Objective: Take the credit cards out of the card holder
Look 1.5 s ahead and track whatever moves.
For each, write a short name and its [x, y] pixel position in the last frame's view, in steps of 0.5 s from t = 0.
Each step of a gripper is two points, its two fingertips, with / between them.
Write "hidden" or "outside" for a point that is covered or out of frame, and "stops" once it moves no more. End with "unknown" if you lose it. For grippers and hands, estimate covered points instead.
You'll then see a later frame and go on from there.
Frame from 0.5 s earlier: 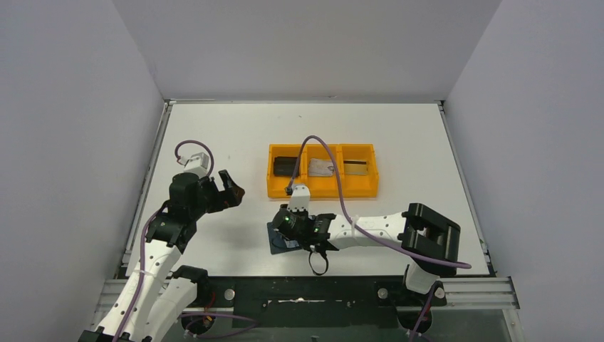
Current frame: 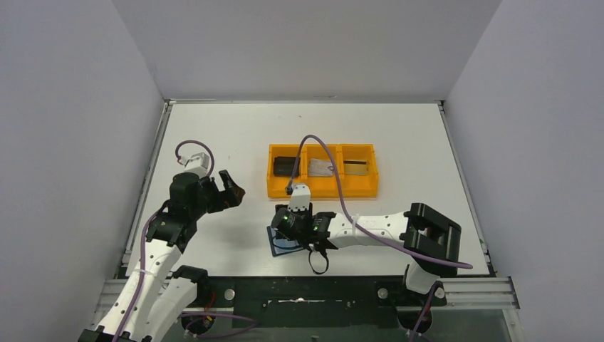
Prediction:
robot's left gripper: [221, 195]/[243, 191] [221, 196]/[244, 191] [215, 196]/[238, 189] [193, 191]/[217, 180]
robot's right gripper: [281, 227]/[294, 226] [288, 232]/[306, 231] [297, 210]/[322, 211] [371, 156]/[398, 167]

